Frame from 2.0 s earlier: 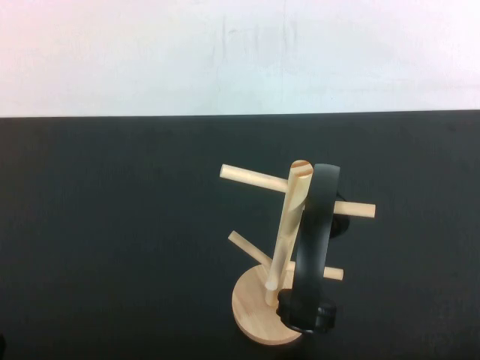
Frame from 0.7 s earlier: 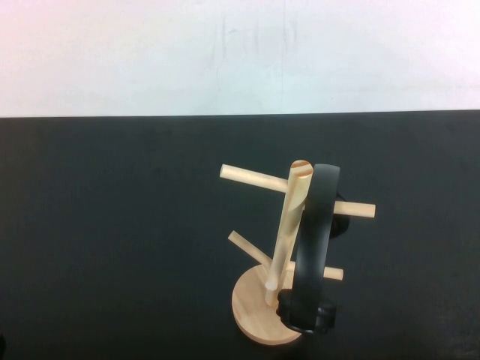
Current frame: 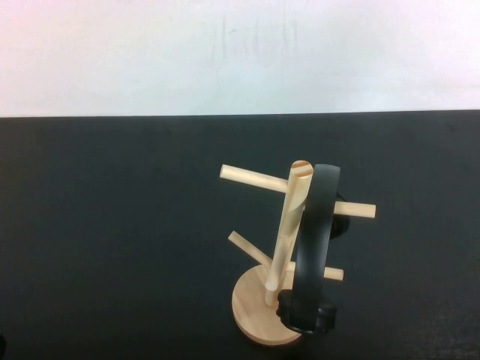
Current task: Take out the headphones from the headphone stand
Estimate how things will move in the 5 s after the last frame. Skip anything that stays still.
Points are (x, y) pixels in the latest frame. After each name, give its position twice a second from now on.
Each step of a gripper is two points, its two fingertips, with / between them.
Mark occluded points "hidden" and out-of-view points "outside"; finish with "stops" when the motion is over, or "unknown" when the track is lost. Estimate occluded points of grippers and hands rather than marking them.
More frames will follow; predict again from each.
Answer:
black headphones: (315, 249) (315, 249) (315, 249) (315, 249) (315, 249) (315, 249) (315, 248) (316, 247) (316, 246) (322, 246) (344, 250)
robot's right gripper: outside outside outside (341, 281)/(347, 277) (322, 255)/(341, 250) (315, 239)/(333, 233) (315, 239)/(333, 233) (313, 259)/(332, 252) (301, 261)/(318, 255) (281, 289)/(285, 287) (281, 282)/(283, 280)

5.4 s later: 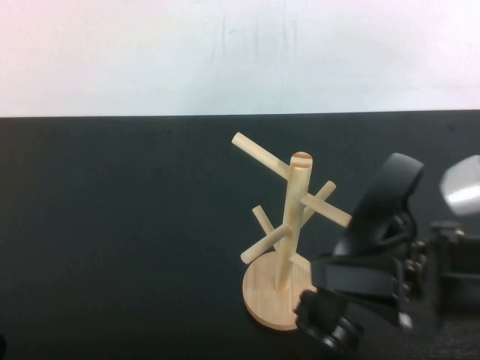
black headphones: (361, 254) (389, 263) (416, 273) (437, 280) (433, 277) (428, 273) stops
robot's right gripper: (316, 270)/(318, 267) (467, 330)/(472, 328) (431, 271)/(436, 273) (387, 249)/(393, 251) (418, 208)/(429, 206) outside outside outside outside outside outside

